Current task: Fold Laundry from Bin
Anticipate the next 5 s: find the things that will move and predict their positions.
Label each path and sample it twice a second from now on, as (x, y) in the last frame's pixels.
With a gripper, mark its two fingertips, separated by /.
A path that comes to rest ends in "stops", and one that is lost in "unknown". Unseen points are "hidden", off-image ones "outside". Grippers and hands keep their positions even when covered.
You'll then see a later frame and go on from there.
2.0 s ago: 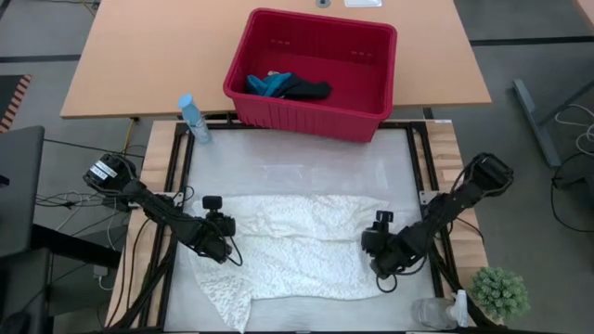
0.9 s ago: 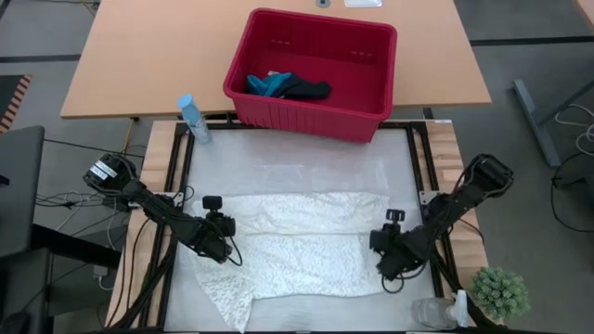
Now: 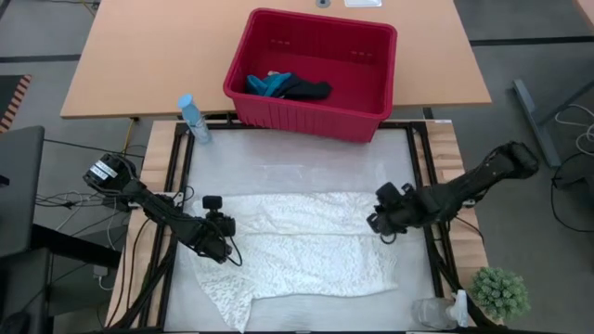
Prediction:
robot's right gripper: (374, 206)/(379, 201) (365, 211)/(370, 206) (379, 208)/(383, 204) (389, 197)/(395, 194) (334, 214)/(336, 208) (289, 208)/(291, 199) (263, 217)/(266, 205) (262, 219)/(265, 207) (263, 224)/(265, 212) (265, 221)/(269, 210) (261, 224)/(266, 214)

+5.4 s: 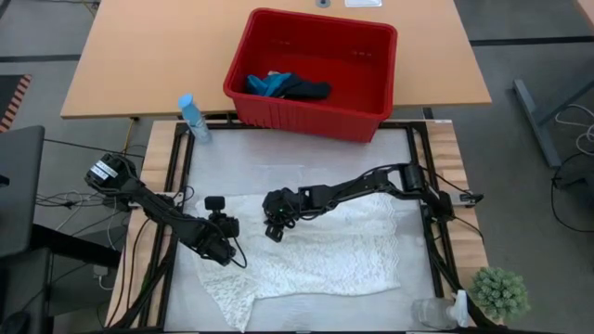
robot's left gripper: (230, 219)/(230, 219) (228, 220)/(228, 220) (226, 217)/(226, 217) (230, 212)/(230, 212) (224, 206)/(224, 206) (218, 197)/(218, 197) (218, 196)/(218, 197) (222, 198)/(227, 206) (232, 211)/(237, 219) stops
robot's right gripper: (264, 223)/(267, 216) (266, 219)/(266, 219) (264, 214)/(264, 214) (270, 203)/(270, 203) (274, 203)/(274, 203) (275, 205)/(275, 205) (276, 206)/(276, 206) (277, 207)/(278, 206) (282, 207)/(283, 203) (275, 205)/(276, 200) (278, 214)/(279, 209)

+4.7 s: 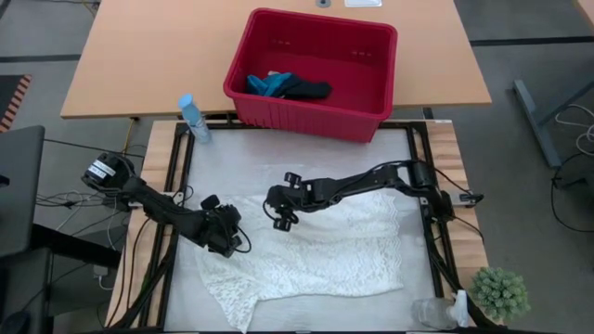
white lace shirt: (292, 250) (292, 250) (289, 250) (289, 250) (289, 250) (289, 250) (289, 250) (294, 241) (292, 234) stops
robot's left gripper: (231, 215)/(236, 223) (229, 214)/(234, 223) (230, 211)/(234, 220) (233, 209)/(237, 217) (227, 213)/(227, 213) (227, 217)/(227, 217) (227, 214)/(227, 214) (235, 199)/(235, 199) (242, 175)/(242, 175) (248, 180)/(248, 180) (239, 247)/(239, 247)
robot's right gripper: (273, 206)/(275, 201) (277, 211)/(278, 206) (288, 202)/(289, 196) (313, 223)/(313, 218) (336, 198)/(337, 198) (353, 198)/(353, 197) (355, 191)/(355, 191) (360, 184)/(361, 184) (359, 168)/(359, 167) (353, 213)/(353, 213) (357, 267)/(356, 267)

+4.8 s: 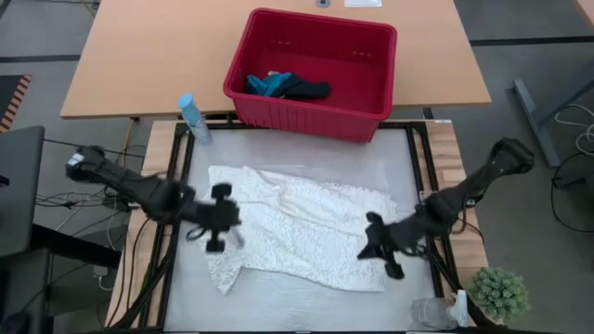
robot's left gripper: (243, 222)/(243, 222) (237, 263)/(237, 263) (231, 287)/(229, 295) (221, 274)/(218, 282) (216, 290)/(215, 297) (213, 280)/(214, 287) (218, 279)/(218, 286) (223, 279)/(223, 280) stops
robot's right gripper: (358, 258)/(357, 257) (357, 270)/(357, 266) (362, 291)/(362, 274) (364, 298)/(363, 280) (361, 284)/(361, 265) (362, 287)/(363, 270) (365, 281)/(367, 264) (367, 276)/(367, 266) (371, 290)/(371, 277) (370, 288)/(370, 277) (370, 281)/(370, 278)

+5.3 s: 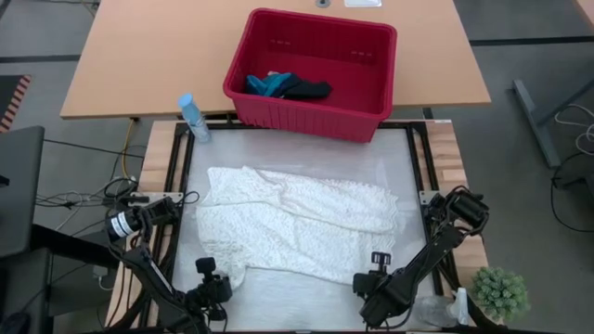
white lace shirt: (291, 228) (292, 225) (294, 223) (295, 218) (297, 212) (301, 208) (303, 206) stops
robot's left gripper: (231, 274)/(231, 275) (227, 257)/(227, 257) (228, 245)/(228, 245) (236, 226)/(236, 226) (237, 203)/(237, 203) (224, 189)/(224, 189) (226, 187)/(226, 187) (230, 181)/(230, 181) (234, 181)/(234, 181) stops
robot's right gripper: (370, 277)/(371, 276) (373, 266)/(373, 266) (376, 254)/(376, 254) (371, 240)/(371, 239) (369, 219)/(369, 219) (373, 211)/(373, 211) (376, 212)/(377, 211) (381, 213)/(383, 210) (382, 211)/(383, 207) (384, 205)/(389, 194) (373, 199)/(378, 187)

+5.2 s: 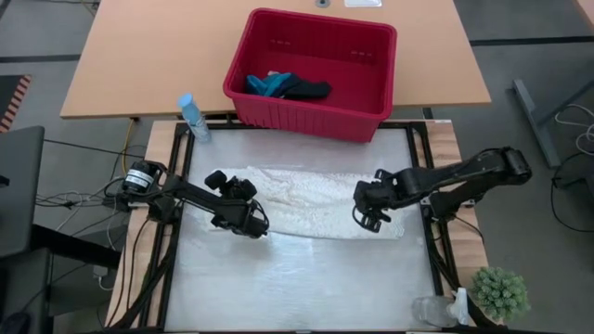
robot's left gripper: (234, 176)/(234, 176) (236, 178)/(236, 178) (236, 178)/(236, 178) (237, 176)/(237, 176) (242, 168)/(242, 168) (243, 169)/(244, 171) (239, 176)/(245, 180) (212, 196)/(218, 200) (208, 203)/(214, 207) (212, 210)/(218, 214) (220, 217)/(222, 219)
robot's right gripper: (363, 208)/(367, 197) (367, 218)/(368, 210) (373, 201)/(375, 195) (357, 204)/(360, 197) (339, 208)/(341, 201) stops

